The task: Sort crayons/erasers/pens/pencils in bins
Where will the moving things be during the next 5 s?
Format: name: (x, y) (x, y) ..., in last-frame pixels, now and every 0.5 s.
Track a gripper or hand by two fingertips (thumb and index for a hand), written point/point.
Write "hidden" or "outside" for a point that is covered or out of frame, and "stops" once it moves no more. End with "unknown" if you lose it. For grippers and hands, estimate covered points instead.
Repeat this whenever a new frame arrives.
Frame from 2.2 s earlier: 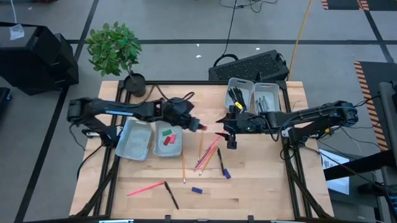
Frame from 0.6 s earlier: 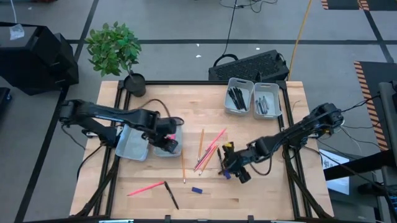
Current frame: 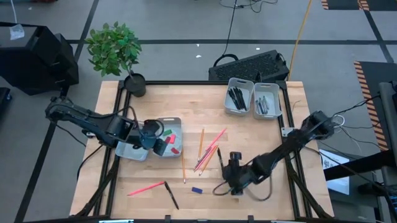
blue eraser: hidden hidden hidden hidden (209, 174) (199, 159) (196, 151) (189, 149) (181, 149) hidden hidden
robot's left gripper: (161, 144)/(166, 147) (159, 152)/(163, 155) (167, 155)/(170, 159) (172, 150)/(174, 155) (189, 160)/(191, 166) (194, 154)/(197, 156) (196, 151)/(199, 152) (198, 147)/(199, 147) (174, 136)/(174, 136) (174, 129)/(175, 130) (174, 128)/(175, 133)
robot's right gripper: (225, 178)/(225, 168) (226, 176)/(231, 169) (231, 171)/(232, 169) (236, 180)/(237, 179) (208, 177)/(208, 175) (197, 157)/(197, 155) (198, 152)/(198, 150) (199, 153)/(199, 148) (203, 159)/(204, 147) (203, 160)/(205, 150) (204, 162)/(206, 152)

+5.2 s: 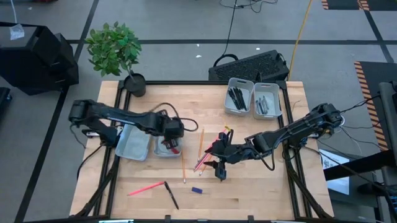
blue eraser: (197, 190) (197, 190) (197, 190) (197, 190) (197, 190) (200, 181) (195, 165) (189, 150) (189, 149) (189, 149) (183, 149)
robot's left gripper: (171, 126)/(174, 132) (168, 127)/(170, 132) (166, 133)/(168, 139) (171, 139)/(173, 144) (181, 146)/(181, 152) (179, 151)/(180, 157) (182, 150)/(184, 151) (186, 150)/(188, 150) (191, 150)/(193, 150) stops
robot's right gripper: (204, 162)/(205, 152) (194, 187)/(194, 176) (197, 197)/(197, 186) (198, 192)/(198, 184) (201, 189)/(201, 186) (202, 185)/(202, 182) (198, 163)/(198, 161) (190, 152)/(190, 149) (190, 151)/(190, 148) (189, 151)/(189, 148) (192, 156)/(192, 148)

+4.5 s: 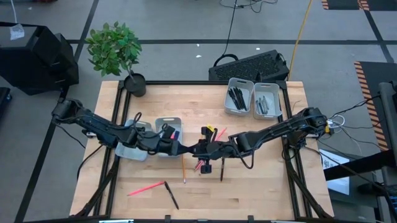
blue eraser: (189, 149) (183, 149) (178, 148) (173, 147) hidden (163, 152) stops
robot's left gripper: (192, 149)/(193, 150) (193, 147)/(193, 147) (161, 134)/(162, 135) (166, 147)/(167, 147) (166, 149)/(171, 151) (172, 134)/(177, 136) (173, 127)/(174, 131) (176, 130)/(178, 134) (177, 118)/(179, 120) (177, 103)/(180, 105) (177, 101)/(179, 102)
robot's right gripper: (189, 151)/(189, 148) (192, 156)/(192, 148) (212, 151)/(213, 140) (211, 153)/(212, 143) (213, 162)/(214, 153) (217, 175)/(216, 165) (224, 185)/(218, 177) (225, 172)/(220, 168) (224, 169)/(223, 168) (229, 146)/(228, 146) (232, 96)/(231, 95)

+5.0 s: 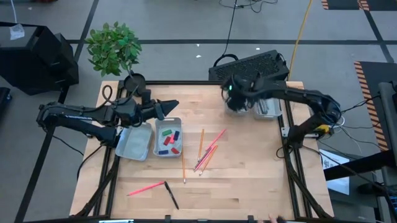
human hand: (259, 222)/(261, 221) (251, 217)/(250, 208) (250, 219)/(248, 209) outside outside outside outside outside outside outside outside
robot's left gripper: (177, 101)/(179, 102) (177, 95)/(180, 97) (176, 92)/(179, 94) (177, 92)/(179, 94) (181, 109)/(182, 111) (176, 145)/(176, 150) (161, 209)/(158, 218) (169, 199)/(165, 207) (175, 190)/(171, 197) (172, 192)/(170, 195) (175, 187)/(174, 188)
robot's right gripper: (232, 96)/(231, 95) (235, 89)/(234, 89) (235, 97)/(233, 95) (238, 101)/(235, 97) (227, 142)/(225, 136) (209, 172)/(206, 165) (200, 188)/(199, 180) (207, 193)/(207, 185) (209, 197)/(208, 189) (211, 199)/(211, 191) (227, 175)/(227, 168)

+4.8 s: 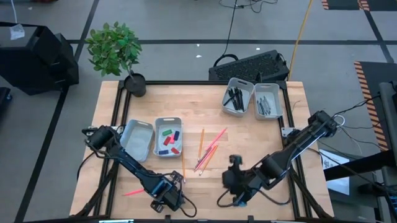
black pen: hidden (159, 179) (197, 130) (211, 102) (214, 97) (215, 96) (225, 94) (231, 93) hidden (236, 99) (236, 99)
robot's left gripper: (173, 191)/(172, 191) (181, 176)/(181, 177) (201, 127)/(202, 129) (211, 101)/(211, 103) (214, 96)/(215, 98) (214, 96)/(215, 99) (188, 84)/(192, 97) (163, 85)/(168, 95) (162, 88)/(166, 97) (163, 88)/(167, 97) (169, 105)/(172, 112)
robot's right gripper: (222, 188)/(222, 180) (234, 155)/(235, 147) (216, 129)/(219, 119) (216, 103)/(219, 96) (213, 97)/(215, 92) (214, 93)/(214, 92) (219, 77)/(220, 76) (231, 84)/(232, 84) (237, 97)/(240, 97) (216, 94)/(220, 92) (213, 143)/(213, 137)

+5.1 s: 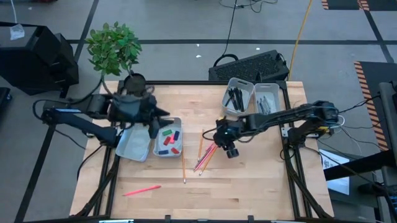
robot's left gripper: (171, 113)/(174, 121) (175, 129)/(178, 138) (175, 129)/(179, 137) (175, 128)/(179, 135) (175, 126)/(179, 132) (175, 124)/(179, 131) (175, 124)/(179, 131) (175, 124)/(179, 130) (177, 136)/(183, 139) (198, 139)/(203, 139) (201, 134)/(207, 134)
robot's right gripper: (217, 146)/(215, 140) (219, 142)/(217, 137) (215, 142)/(213, 139) (208, 146)/(207, 145) (214, 149)/(213, 148) (214, 148)/(214, 147) (214, 147)/(213, 147) (212, 144)/(212, 143) (210, 139)/(210, 138) stops

